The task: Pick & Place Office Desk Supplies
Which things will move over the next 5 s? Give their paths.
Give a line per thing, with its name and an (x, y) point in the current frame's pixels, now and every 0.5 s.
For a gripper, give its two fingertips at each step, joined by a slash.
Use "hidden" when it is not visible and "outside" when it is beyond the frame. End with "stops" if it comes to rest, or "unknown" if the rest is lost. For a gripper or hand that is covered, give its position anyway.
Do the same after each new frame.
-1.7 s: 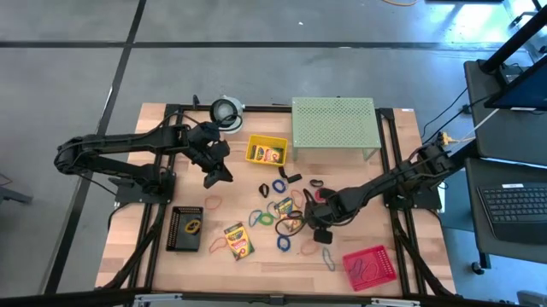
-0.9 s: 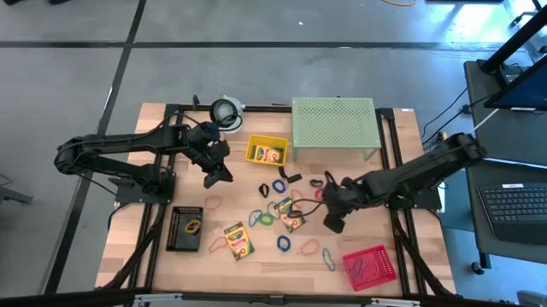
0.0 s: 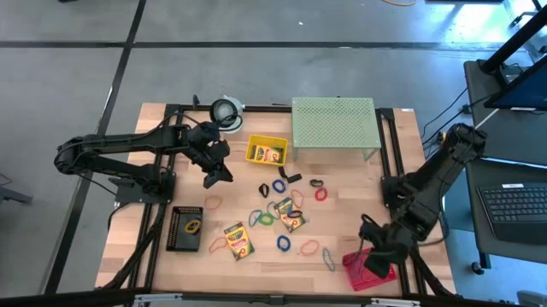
pink plastic basket: (369, 267) (369, 267) (369, 268) (362, 254) (356, 244) stops
robot's right gripper: (372, 265)/(372, 265) (365, 269)/(365, 269) (359, 258)/(359, 258) (353, 245)/(353, 245) (349, 236)/(349, 236) (345, 236)/(348, 233) (343, 240)/(352, 233) (331, 231)/(334, 224) (319, 201)/(320, 196) stops

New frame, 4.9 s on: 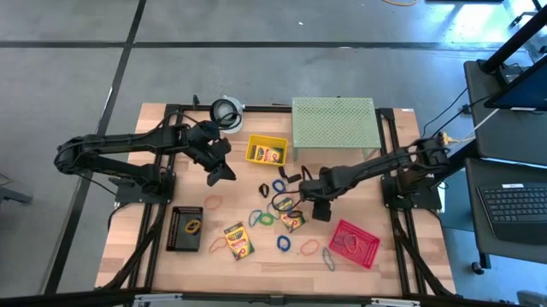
red hair tie: hidden hidden hidden (310, 203) (291, 200) (289, 200) (285, 202) (280, 203) (278, 203) (277, 200) (275, 192)
robot's left gripper: (235, 177)/(235, 179) (234, 177)/(235, 179) (234, 177)/(235, 179) (245, 174)/(245, 177) (264, 171)/(262, 177) (277, 184)/(272, 192) (283, 190)/(277, 198) (281, 197)/(275, 202) (276, 206)/(275, 207) (280, 202)/(279, 203) (278, 193)/(278, 193)
robot's right gripper: (319, 203)/(321, 194) (320, 202)/(320, 198) (318, 201)/(318, 200) (306, 207)/(306, 207) (291, 204)/(291, 204) (289, 205)/(289, 205) (281, 203)/(281, 203) (281, 202)/(281, 202) (281, 202)/(281, 202) (279, 202)/(276, 198) (277, 194)/(273, 188)

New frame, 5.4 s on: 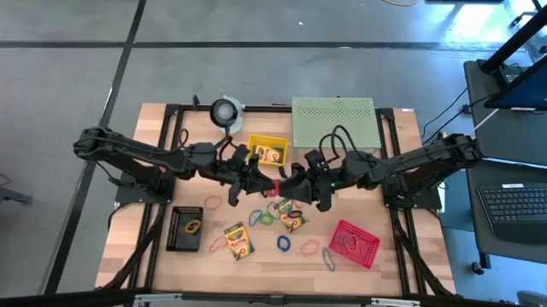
red hair tie: (273, 188) (267, 186) (221, 202) hidden hidden hidden hidden (188, 217) stops
robot's left gripper: (275, 186)/(274, 186) (265, 184)/(264, 184) (221, 201)/(222, 202) (190, 224)/(190, 224) (188, 224)/(190, 227) (187, 221)/(191, 227) (195, 213)/(198, 218) (218, 197)/(222, 202) stops
robot's right gripper: (278, 194)/(274, 189) (272, 182)/(272, 176) (273, 190)/(274, 184) (279, 196)/(281, 190) (285, 200)/(288, 193) (291, 206)/(293, 198) (300, 214)/(302, 206) (302, 218)/(301, 212) (298, 222)/(297, 215) (297, 218)/(296, 215) (296, 217)/(296, 217)

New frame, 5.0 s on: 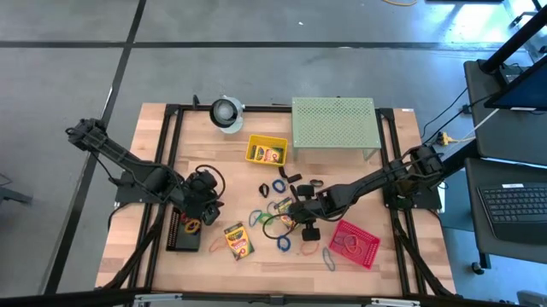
robot's left gripper: (219, 199)/(223, 204) (219, 199)/(222, 205) (219, 199)/(222, 205) (227, 194)/(230, 200) (233, 191)/(235, 196) (233, 190)/(236, 196) (232, 190)/(235, 196) (232, 191)/(235, 197) (233, 190)/(236, 196) (234, 187)/(237, 193) (235, 185)/(238, 190)
robot's right gripper: (296, 217)/(296, 217) (293, 224)/(293, 224) (315, 227)/(315, 227) (346, 234)/(346, 234) (351, 247)/(351, 247) (349, 247)/(349, 247) (349, 253)/(353, 245) (344, 251)/(350, 242) (329, 229)/(331, 220) (309, 223)/(307, 216) (292, 219)/(289, 212)

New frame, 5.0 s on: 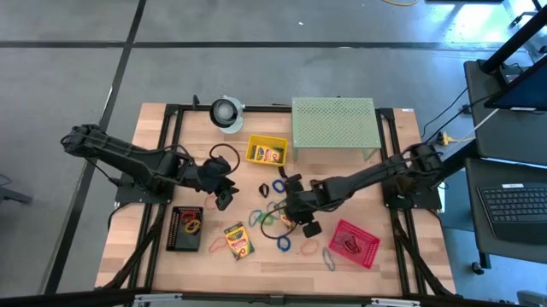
robot's right gripper: (292, 219)/(289, 212) (294, 215)/(291, 209) (292, 213)/(292, 212) (291, 210)/(291, 209) (292, 211)/(292, 211) (317, 218)/(317, 218) (347, 242)/(347, 242) (353, 249)/(353, 249) (353, 249)/(354, 247) (350, 254)/(356, 244) (358, 257)/(360, 248)

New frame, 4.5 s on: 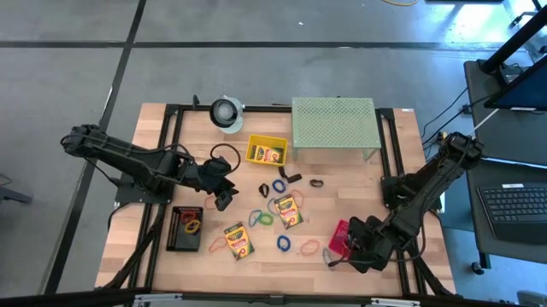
thick blue hair tie: (284, 243) (284, 243) (284, 243) (284, 243) (284, 243) (284, 243) (283, 243) (281, 243) (278, 239) (266, 216) (264, 208)
robot's left gripper: (235, 186)/(237, 191) (235, 186)/(237, 191) (235, 182)/(238, 187) (236, 179)/(238, 185) (236, 179)/(238, 185) (236, 180)/(239, 186) (236, 180)/(239, 186) (236, 180)/(239, 186) (247, 178)/(248, 185) (257, 189)/(256, 196) (265, 199)/(263, 207)
robot's right gripper: (350, 254)/(356, 244) (358, 257)/(360, 248) (318, 234)/(318, 227) (304, 251)/(301, 245) (292, 252)/(288, 247) (292, 246)/(288, 242) (289, 248)/(286, 244) (290, 247)/(290, 247) (283, 240)/(283, 240) (269, 215)/(269, 215) (268, 209)/(268, 209)

